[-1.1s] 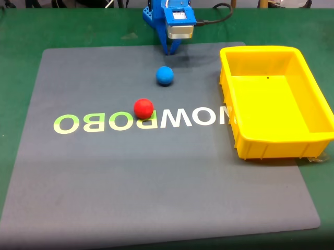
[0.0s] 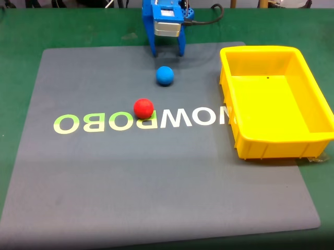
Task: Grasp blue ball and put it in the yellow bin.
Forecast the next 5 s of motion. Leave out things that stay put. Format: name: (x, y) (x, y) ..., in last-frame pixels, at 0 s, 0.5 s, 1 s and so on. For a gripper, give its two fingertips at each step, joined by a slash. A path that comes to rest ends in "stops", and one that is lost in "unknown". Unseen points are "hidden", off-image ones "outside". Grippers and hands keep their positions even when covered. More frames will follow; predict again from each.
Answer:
blue ball: (165, 76) (165, 76) (165, 76) (165, 76) (165, 76) (163, 75) (180, 68) (228, 51) (277, 34) (281, 71) (288, 96)
blue robot gripper: (154, 56)/(182, 56) (149, 55)/(180, 56) (148, 66)/(178, 67) (150, 76)/(179, 76) (152, 83)/(179, 83) (154, 84)/(175, 84) (173, 78)/(189, 78) (222, 63)/(238, 60) (271, 48)/(287, 43) (269, 50)/(293, 41) (225, 47)/(243, 41)

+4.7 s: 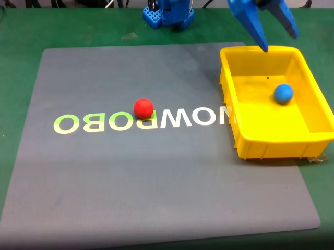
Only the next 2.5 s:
blue ball: (283, 94) (291, 98) stops
blue robot gripper: (266, 51)/(296, 38) (198, 45)/(208, 43) (173, 57)/(178, 56) (171, 56)/(176, 55) (169, 55)/(174, 55) (168, 55)/(173, 54)

